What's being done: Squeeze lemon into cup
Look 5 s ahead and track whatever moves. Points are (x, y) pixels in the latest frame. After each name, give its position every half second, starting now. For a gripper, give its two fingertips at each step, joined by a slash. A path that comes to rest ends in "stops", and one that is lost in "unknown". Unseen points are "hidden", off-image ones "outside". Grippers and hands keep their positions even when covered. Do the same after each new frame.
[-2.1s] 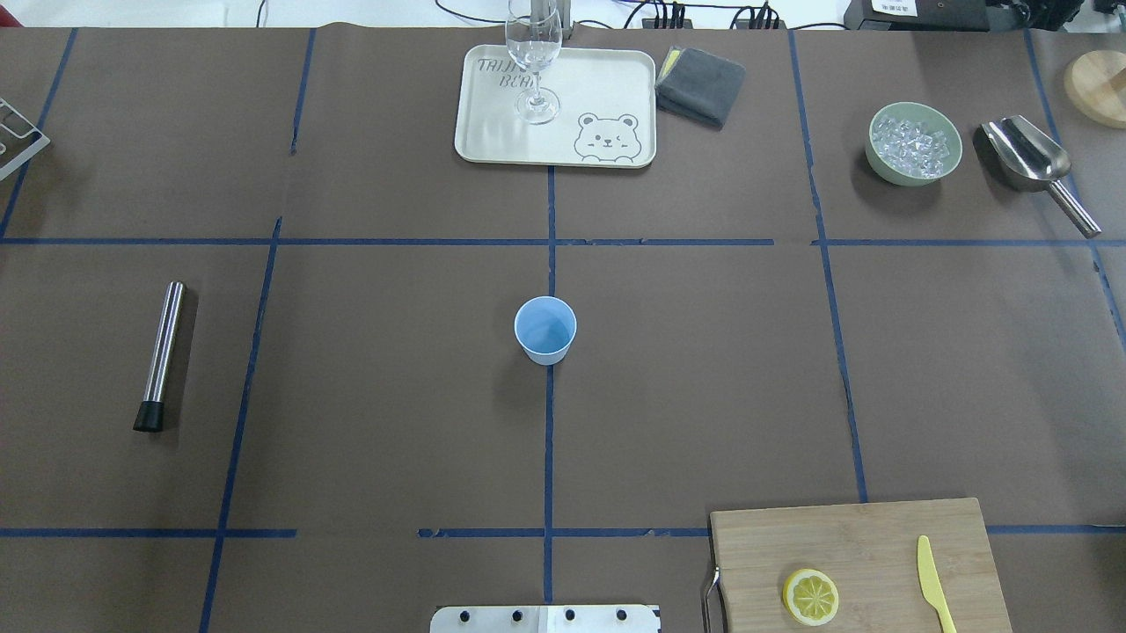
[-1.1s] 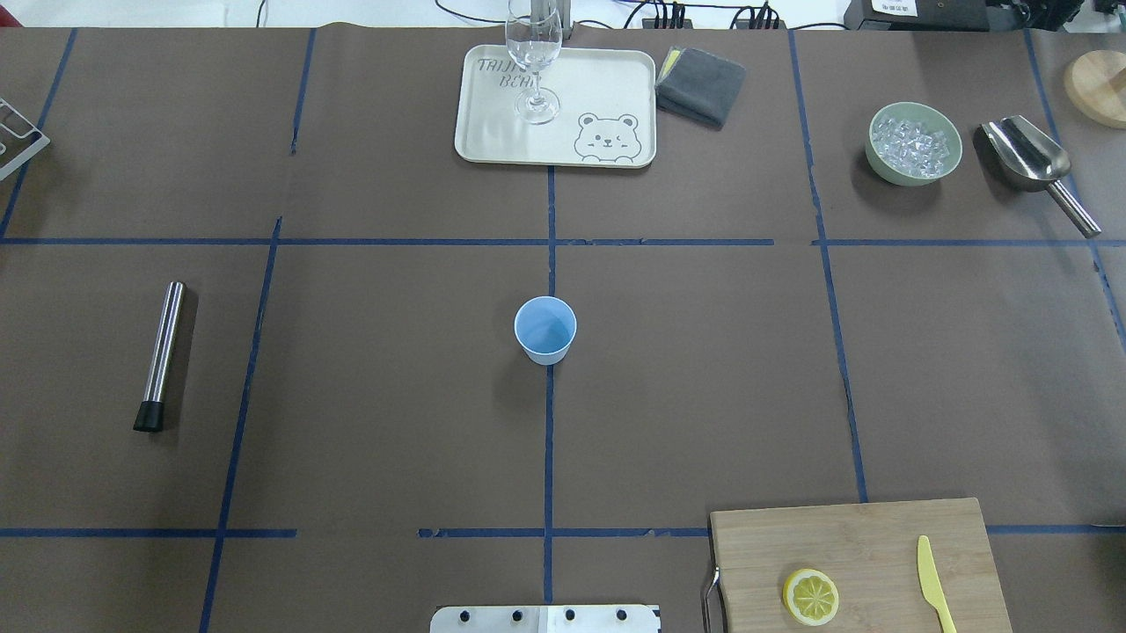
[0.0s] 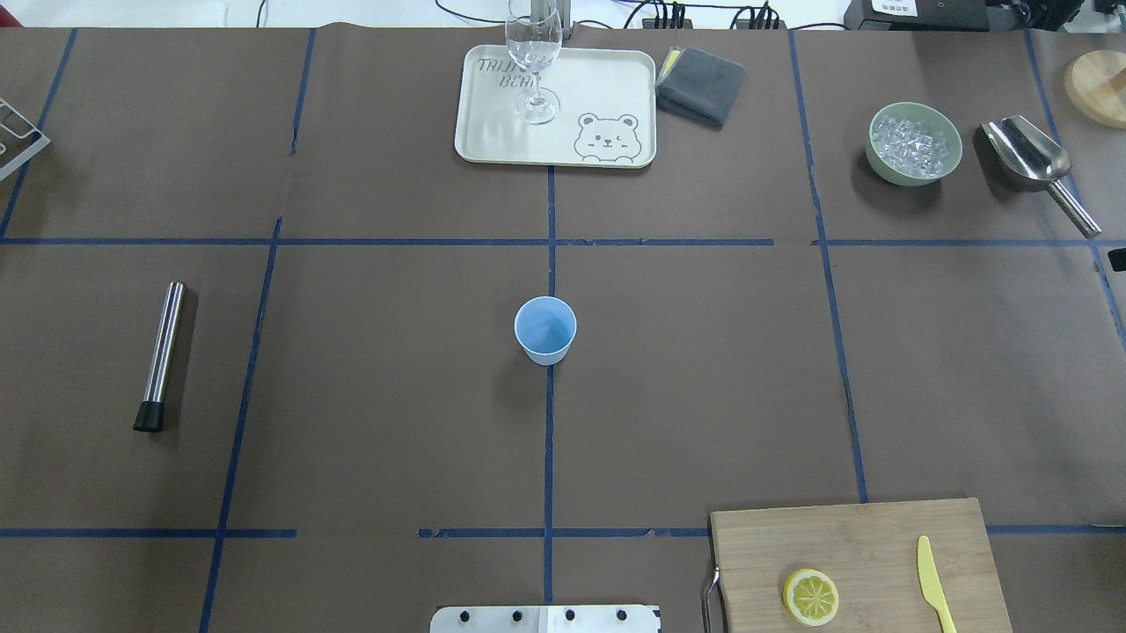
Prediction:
robot's right gripper: (1108, 260)/outside (947, 346)/(1006, 320) (860, 449)/(934, 427) (792, 538)/(869, 526) (772, 570)/(845, 556) (772, 589)/(842, 573) (777, 598)/(844, 581) (779, 599)/(840, 584) (778, 602)/(839, 587) (779, 603)/(833, 589) (781, 600)/(828, 588)

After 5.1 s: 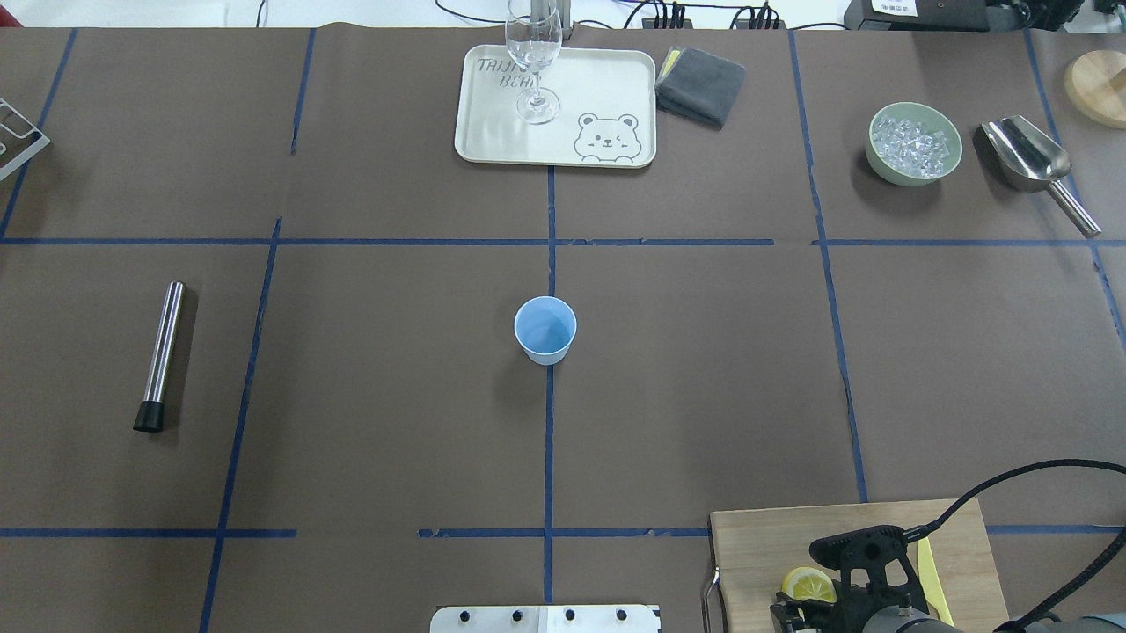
lemon slice: (809, 593) (804, 580) (801, 538) (729, 494) (669, 423) (614, 361) (573, 334) (546, 326) stops
lemon slice: (809, 594) (802, 585) (792, 566) (792, 566) (792, 566) hidden hidden (792, 566) stops
robot's right gripper: (780, 599)/(827, 587) (779, 584)/(821, 575) (789, 546)/(808, 544) (725, 502)/(738, 501) (662, 420)/(676, 419) (589, 337)/(602, 337) (537, 297)/(548, 297) (531, 319)/(556, 319) (504, 321)/(578, 321) (596, 245)/(673, 234) (848, 160)/(922, 139)

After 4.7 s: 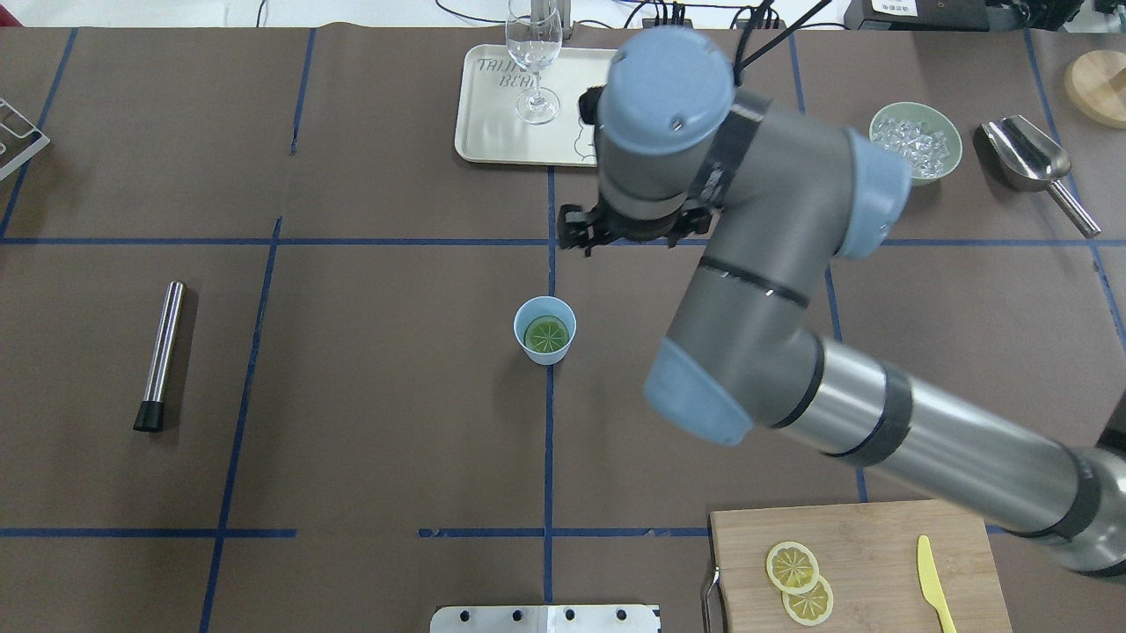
steel muddler with black tip: (162, 357) (162, 357) (162, 357) (162, 357) (162, 357) (162, 357) (165, 351) (168, 345) (186, 312) (253, 228) (344, 180)
robot's left gripper: outside outside outside (57, 213)/(113, 219) (122, 258)/(162, 260) (152, 283)/(192, 284) (158, 297)/(196, 298) (170, 295)/(188, 296) (185, 254)/(204, 258) (290, 144)/(308, 154) (360, 91)/(378, 103)
robot's right gripper: (685, 198)/(760, 182) (940, 162)/(1014, 137) outside outside stops

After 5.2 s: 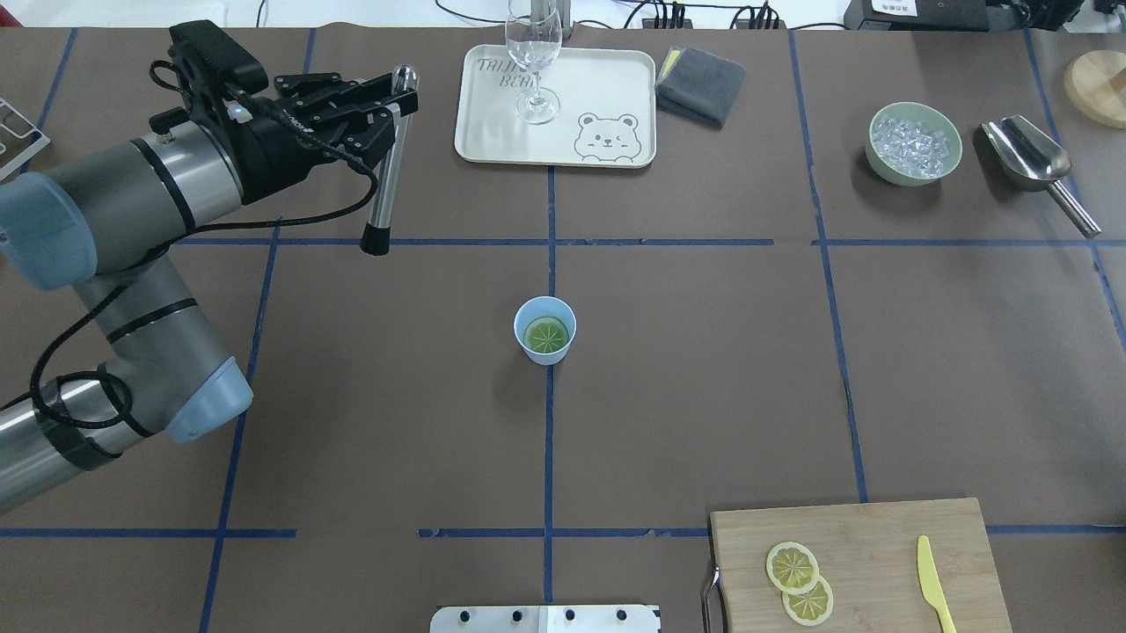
steel muddler with black tip: (389, 162) (465, 191) (536, 221) (552, 256) (551, 288) (552, 295) (564, 250) (499, 210) (406, 194) (272, 233) (190, 285)
robot's left gripper: (395, 85)/(413, 98) (481, 106)/(495, 122) (545, 159)/(562, 175) (561, 201)/(577, 216) (559, 229)/(575, 243) (565, 233)/(581, 247) (568, 180)/(586, 195) (531, 112)/(551, 127) (424, 131)/(442, 145) (302, 169)/(319, 182) (211, 232)/(230, 242)

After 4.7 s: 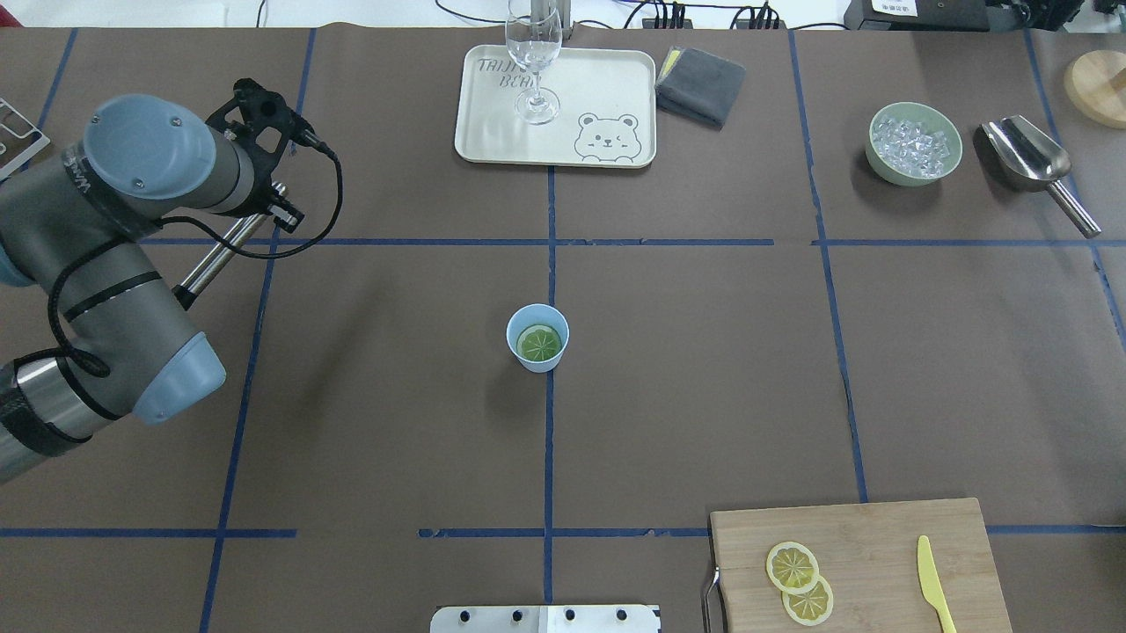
steel muddler with black tip: (229, 248) (168, 307) (165, 332) (168, 346) stops
robot's left gripper: (263, 190)/(281, 203) (187, 252)/(207, 261) (177, 279)/(198, 283) (171, 288)/(192, 291) (151, 284)/(206, 293) (89, 218)/(157, 237) outside outside outside outside outside

